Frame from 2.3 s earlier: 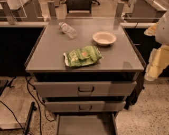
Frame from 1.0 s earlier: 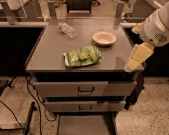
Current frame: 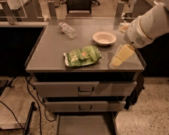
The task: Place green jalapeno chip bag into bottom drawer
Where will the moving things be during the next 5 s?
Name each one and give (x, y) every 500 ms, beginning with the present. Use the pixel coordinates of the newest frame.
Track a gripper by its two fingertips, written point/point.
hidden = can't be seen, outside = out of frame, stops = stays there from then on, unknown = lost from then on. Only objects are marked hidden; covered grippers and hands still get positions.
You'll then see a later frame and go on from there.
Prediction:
green jalapeno chip bag: (83, 56) (83, 56) (83, 56) (83, 56) (83, 56) (83, 56) (83, 56) (83, 56) (83, 56) (81, 57) (79, 59)
robot gripper: (113, 66)/(120, 29) (105, 66)/(111, 31) (98, 67)/(103, 33) (95, 67)/(100, 34) (93, 66)/(97, 34) (90, 67)/(94, 35) (88, 68)/(92, 37) (86, 70)/(91, 40) (84, 72)/(89, 42) (84, 68)/(86, 50) (83, 63)/(84, 58)

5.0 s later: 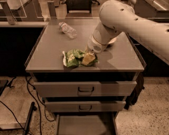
green jalapeno chip bag: (79, 59) (79, 58) (79, 57) (81, 59) (85, 68) (88, 76) (90, 83) (92, 99) (93, 113) (93, 113) (93, 116)
robot gripper: (83, 63)/(84, 58) (83, 62)/(84, 58) (82, 61)/(83, 57) (84, 62)/(85, 59) (88, 71)/(89, 67) (92, 79)/(93, 74) (94, 85)/(95, 80) (96, 102)/(97, 96) (96, 117)/(98, 112) (97, 116)/(98, 111) (96, 120)/(97, 115)

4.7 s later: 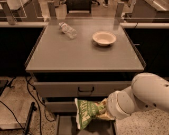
green jalapeno chip bag: (93, 112) (93, 117) (93, 122) (93, 125) (92, 127) (93, 129) (93, 131) (93, 131) (93, 130) (91, 128) (90, 127)
robot gripper: (97, 116)/(98, 111) (96, 121)/(97, 116) (95, 126)/(97, 121) (95, 129)/(96, 124) (94, 131)/(95, 126) (94, 133)/(95, 128) (94, 134)/(95, 131) (94, 134)/(95, 130) (93, 133)/(95, 129) (91, 131)/(92, 128) (90, 130)/(91, 126)

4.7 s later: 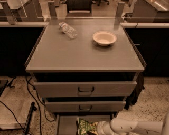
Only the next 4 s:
robot gripper: (90, 131)/(91, 127) (90, 130)/(91, 126) (89, 128)/(90, 125) (89, 128)/(90, 124) (90, 128)/(91, 124) (90, 127)/(91, 124) (90, 127)/(91, 124) (89, 129)/(91, 123) (89, 133)/(91, 119)

